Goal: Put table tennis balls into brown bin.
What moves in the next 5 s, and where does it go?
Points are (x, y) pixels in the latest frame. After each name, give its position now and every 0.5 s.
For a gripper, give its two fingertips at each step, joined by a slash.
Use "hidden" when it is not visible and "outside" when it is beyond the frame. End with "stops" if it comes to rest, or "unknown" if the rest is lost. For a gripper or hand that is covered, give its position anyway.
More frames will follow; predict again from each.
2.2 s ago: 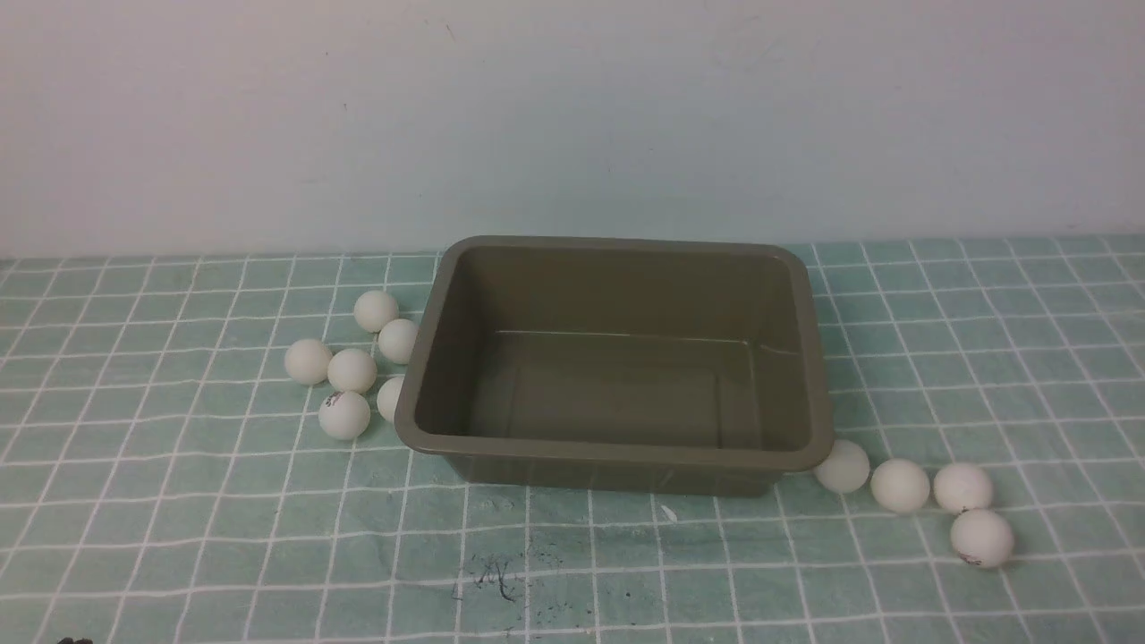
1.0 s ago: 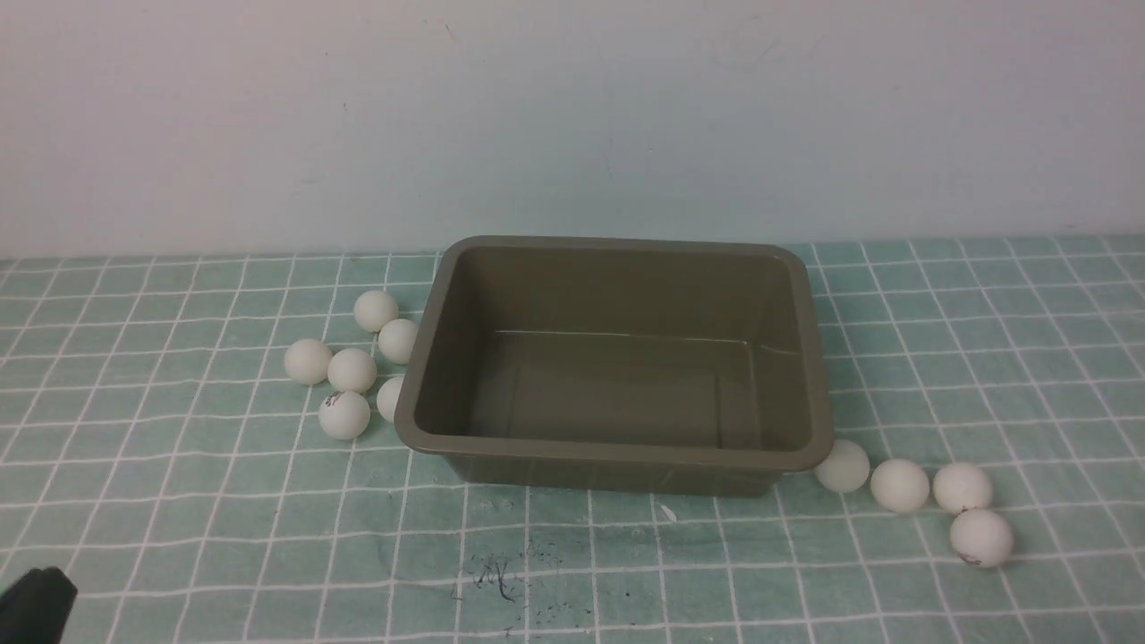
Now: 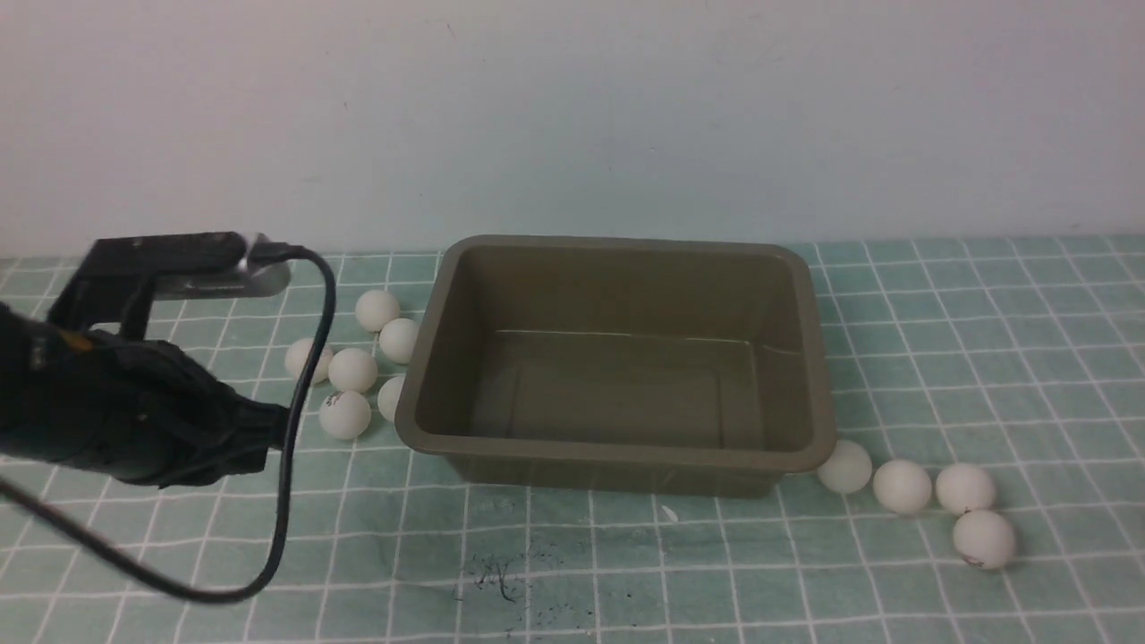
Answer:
white table tennis ball: (343, 415) (342, 415) (337, 419) (331, 426) hidden (490, 410) (494, 370) (498, 337) (500, 333) stops
white table tennis ball: (308, 361) hidden hidden hidden (308, 361) (308, 361) (305, 360) (323, 363) (427, 380) (530, 396) (651, 410)
white table tennis ball: (982, 538) (982, 538) (982, 538) (982, 538) (986, 539) (995, 540) (840, 473) (706, 413) (656, 383) (606, 353) (588, 337)
white table tennis ball: (962, 488) (962, 488) (962, 488) (962, 488) (962, 488) (962, 488) (969, 485) (976, 480) (984, 464) (991, 448) (899, 387)
robot's left gripper: (256, 456)/(256, 456) (319, 397)/(322, 397) (313, 402)/(372, 406) (287, 403)/(329, 409) (442, 367)/(490, 381) (296, 262)/(322, 264) (234, 332)/(265, 335) (260, 348)/(320, 351) (270, 280)/(309, 282) (438, 316)/(490, 331) (275, 311)/(279, 311)
robot's right gripper: outside outside outside outside (993, 558)/(1079, 561) (958, 545)/(1025, 553) (908, 416)/(957, 421) (746, 284)/(813, 280) (1059, 408)/(1081, 408) (944, 477)/(1019, 486) (883, 324)/(933, 329)

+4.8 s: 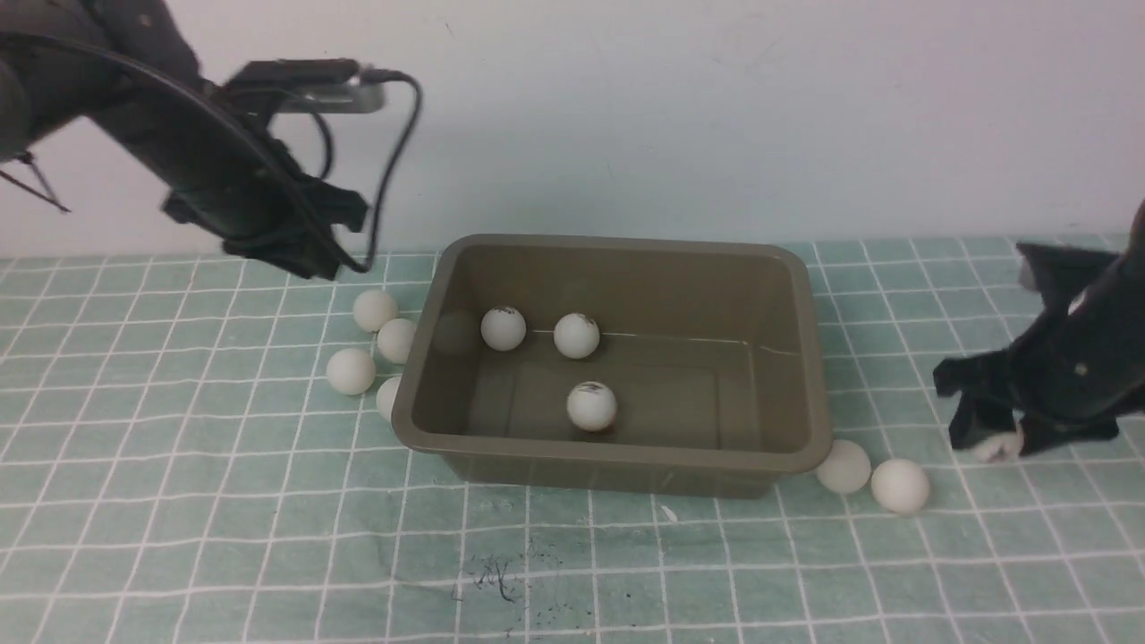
brown bin: (614, 360) (614, 360) (614, 360) (611, 360) (605, 360) (606, 360) (622, 361) (625, 361) (592, 361) (584, 360) (576, 358)
white table tennis ball: (503, 327) (503, 327) (503, 327) (501, 327) (496, 326) (496, 326) (543, 330) (574, 337) (573, 338) (568, 337) (563, 336)
white table tennis ball: (592, 406) (730, 413) (736, 383) (734, 372) (723, 388) (723, 405) (714, 382) (675, 372) (643, 380) (626, 392) (610, 404)
white table tennis ball: (352, 370) (354, 366) (386, 300) (430, 295) (496, 381) (490, 403) (503, 414) (506, 404) (468, 397) stops
white table tennis ball: (401, 399) (401, 399) (401, 399) (401, 399) (401, 399) (401, 399) (368, 398) hidden (489, 343) (482, 333) (475, 322)
white table tennis ball: (376, 311) (376, 311) (376, 311) (376, 311) (376, 311) hidden (376, 311) (376, 311) (372, 310) (354, 301) (336, 293)
white table tennis ball: (576, 334) (605, 340) (610, 342) (613, 343) (612, 343) (612, 343) (616, 343) (625, 343) (626, 343) (634, 343) (642, 343)
white table tennis ball: (995, 438) (763, 323) (637, 386) (559, 431) (551, 449) (573, 446) (582, 443) (572, 443) (542, 438) (517, 437) (492, 435)
white table tennis ball: (900, 485) (900, 485) (900, 485) (912, 483) (941, 478) (808, 329) (713, 426) (649, 450) (596, 445) (569, 442) (542, 439)
white table tennis ball: (843, 467) (843, 467) (843, 467) (832, 457) (805, 431) (819, 436) hidden hidden (808, 429) (767, 393) (727, 356)
robot's left gripper: (319, 269)/(336, 270) (322, 352)/(364, 357) (305, 352)/(342, 357) (469, 317)/(507, 331) (301, 213)/(302, 214) (349, 372)/(373, 374) (365, 408)/(399, 412) (402, 276)/(438, 284) (411, 270)/(480, 293) (322, 286)/(380, 290) (343, 306)/(380, 309)
robot's right gripper: (961, 442)/(1013, 448) (741, 305)/(801, 307) (939, 382)/(962, 380) (867, 476)/(938, 479) (915, 468)/(962, 467) (795, 277)/(838, 279) (758, 298)/(820, 292) (904, 398)/(955, 400) (791, 416)/(856, 424) (832, 410)/(878, 411) (720, 301)/(767, 298)

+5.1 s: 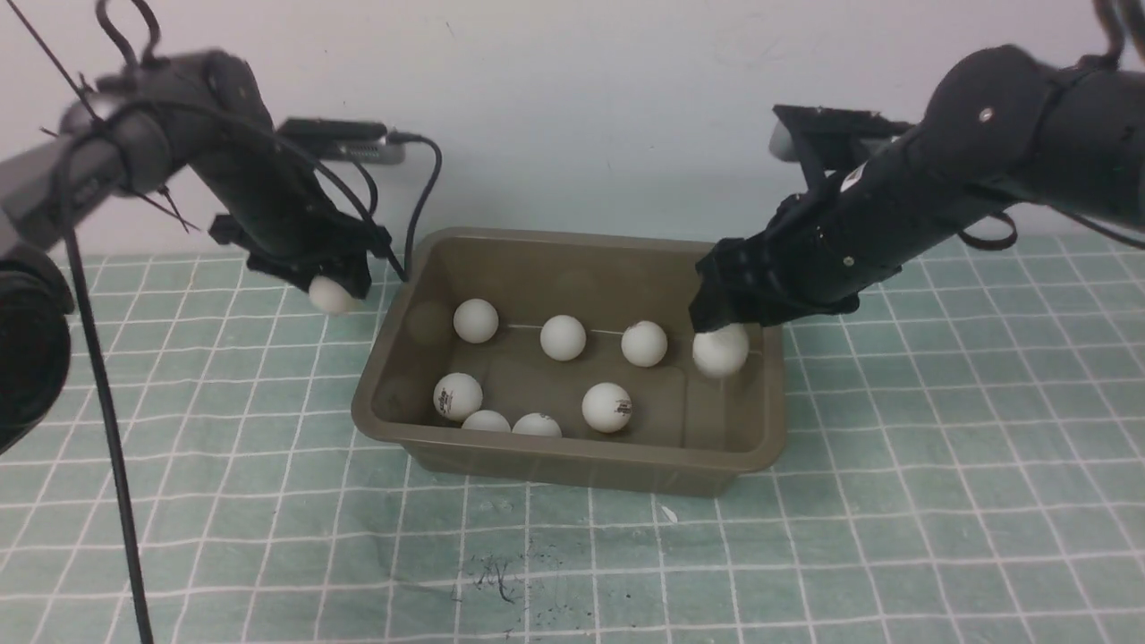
brown bin: (574, 358) (571, 358) (572, 358) (593, 359) (624, 361) stops
white table tennis ball: (562, 336) (558, 338) (612, 342) (654, 337) (676, 342) stops
white table tennis ball: (607, 406) (585, 417) (585, 417) (632, 404) (706, 380) (698, 377) (658, 391) (619, 404) (631, 403) (641, 405) (645, 406)
white table tennis ball: (458, 395) (463, 381) (446, 422) (487, 435) (573, 448) (608, 445) (617, 445) (626, 445) stops
white table tennis ball: (474, 320) (474, 320) (474, 320) (511, 324) (573, 333) (581, 340) stops
white table tennis ball: (333, 292) (447, 258) (526, 324) (574, 335) (624, 342) (634, 343) stops
white table tennis ball: hidden hidden hidden hidden (399, 341) (425, 349) (499, 369) (572, 388) (574, 395) (584, 406) (594, 413)
white table tennis ball: (644, 343) (628, 343) (675, 338) (700, 337) (725, 338) (736, 338) stops
white table tennis ball: (487, 435) (483, 437) (488, 442) (547, 443) (658, 449) (690, 455) (685, 452) stops
white table tennis ball: (537, 438) (533, 438) (537, 438) (599, 443) (717, 453) (755, 460) stops
white table tennis ball: (719, 349) (705, 374) (707, 367) (725, 387) (750, 403) (746, 400) (742, 390) stops
robot's left gripper: (324, 280)/(363, 284) (442, 247)/(479, 256) (342, 264)/(346, 265) (414, 369)/(414, 369) (374, 305)/(421, 317) (352, 295)/(391, 304) (525, 290)/(563, 301) (530, 190)/(534, 191) (281, 15)/(281, 15) (37, 253)/(37, 253) outside
robot's right gripper: (702, 314)/(756, 311) (838, 226)/(870, 218) (1049, 284)/(1049, 284) (1043, 267)/(1043, 267) (1041, 260)/(1041, 260) (1079, 277)/(1079, 277) outside outside stops

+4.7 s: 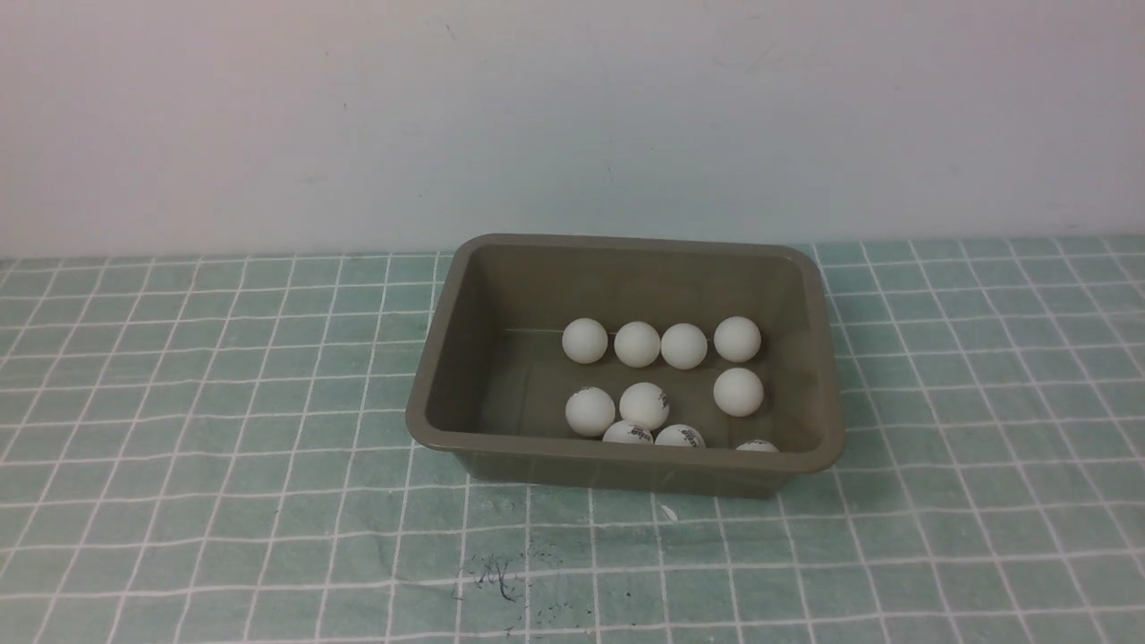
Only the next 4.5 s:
robot's left gripper: outside (21, 469)/(21, 469) outside outside stops

